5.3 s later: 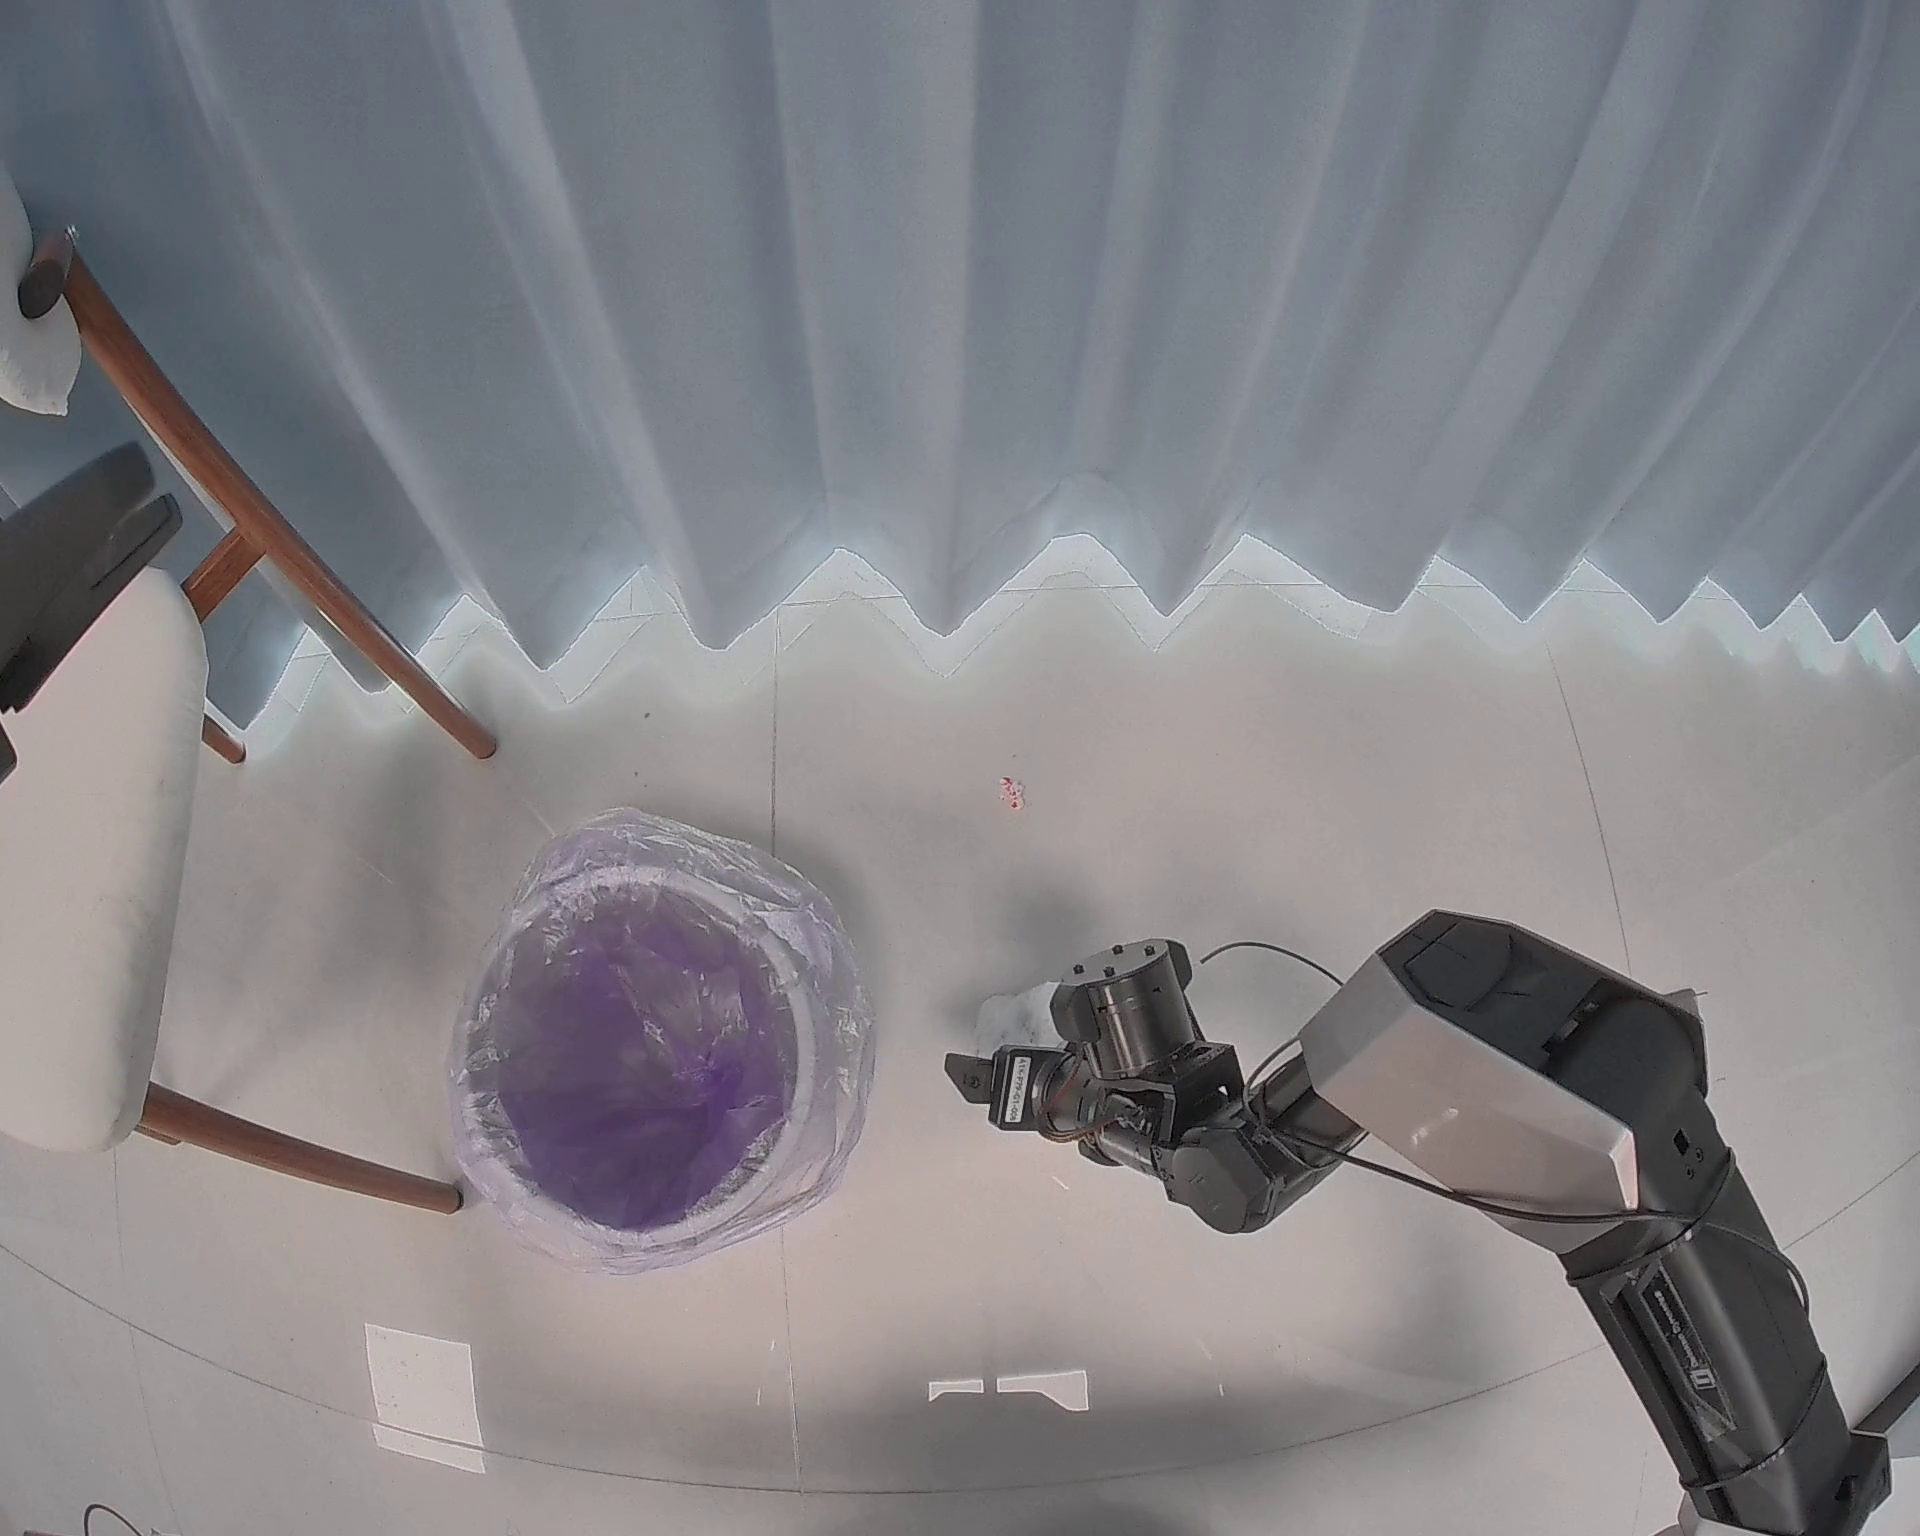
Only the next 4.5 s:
purple plastic bag: (660, 1041) (660, 1038) (660, 1035) (660, 1049) (657, 1122) (723, 1171) (840, 1196) (977, 1203) (1044, 1215) (1044, 1215)
crumpled white paper: (1029, 1047) (1025, 1044) (1021, 1041) (1046, 957) (1041, 891) (977, 1017) (929, 1124) (917, 1177) (976, 1176) (979, 1163)
robot's left gripper: (168, 504)/(132, 465) (159, 505)/(116, 469) (165, 515)/(119, 484) (162, 549)/(113, 534) (232, 744)/(224, 831) (260, 776)/(240, 911) (265, 798)/(251, 940) (320, 891)/(313, 1136) (324, 876)/(304, 1129) (332, 870)/(282, 1122)
robot's right gripper: (954, 1067)/(1074, 1073) (1001, 1026)/(1105, 1038) (1052, 1041)/(1061, 1042) (1091, 955)/(1101, 957) (1116, 886)/(1128, 885) (1038, 1020)/(1049, 1020) (1011, 1131)/(1022, 1129) (974, 1186)/(985, 1184) (1044, 1161)/(1054, 1158) (1052, 1161)/(1063, 1158)

